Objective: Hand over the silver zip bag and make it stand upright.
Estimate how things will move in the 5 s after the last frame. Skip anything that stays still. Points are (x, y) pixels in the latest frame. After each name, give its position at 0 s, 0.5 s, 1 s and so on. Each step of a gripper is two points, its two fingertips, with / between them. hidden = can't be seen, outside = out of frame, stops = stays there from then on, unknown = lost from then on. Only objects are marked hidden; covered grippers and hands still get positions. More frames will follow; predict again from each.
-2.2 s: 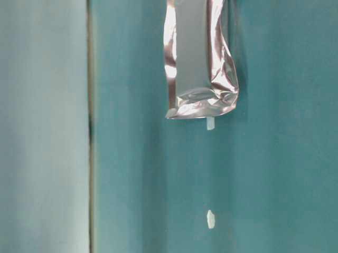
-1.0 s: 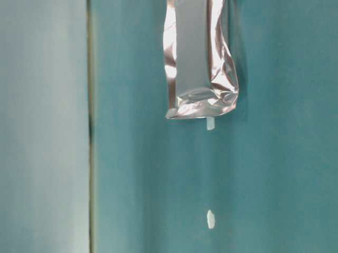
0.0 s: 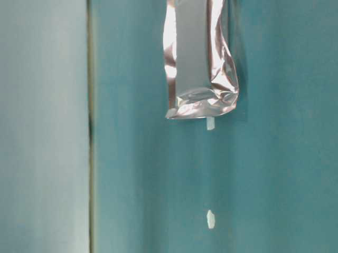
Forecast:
silver zip bag: (198, 34) (198, 34) (198, 34) (198, 34) (198, 34) (194, 36) (186, 49) (151, 51) (105, 49) (85, 68) (85, 84)

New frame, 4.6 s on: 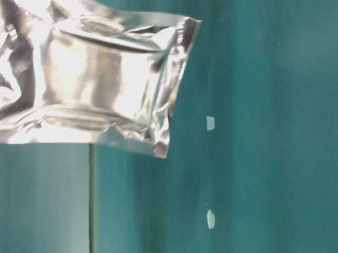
silver zip bag: (82, 72) (85, 86) (89, 101) (92, 116) (96, 120) (101, 123) (105, 127) (104, 132) (107, 128) (110, 125) (110, 123)
left gripper: outside outside outside (42, 118)/(41, 117) (47, 122)/(46, 121) (53, 125)/(51, 124) (58, 129)/(57, 128) (58, 134)/(56, 133) (62, 130)/(61, 129) (67, 127)/(66, 126) (55, 116)/(52, 119)
right gripper: outside outside outside outside outside outside (173, 129)/(155, 136) (172, 125)/(155, 134) (174, 125)/(161, 131) (175, 124)/(167, 129) (176, 123)/(169, 128)

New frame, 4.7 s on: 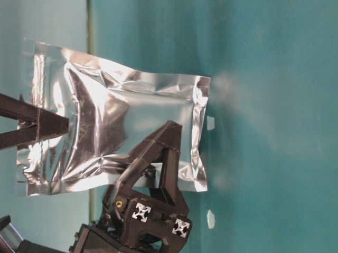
left gripper: (69, 125)/(67, 125) (45, 111)/(43, 115) (22, 96)/(19, 105) (4, 84)/(0, 98) outside outside outside outside outside outside outside

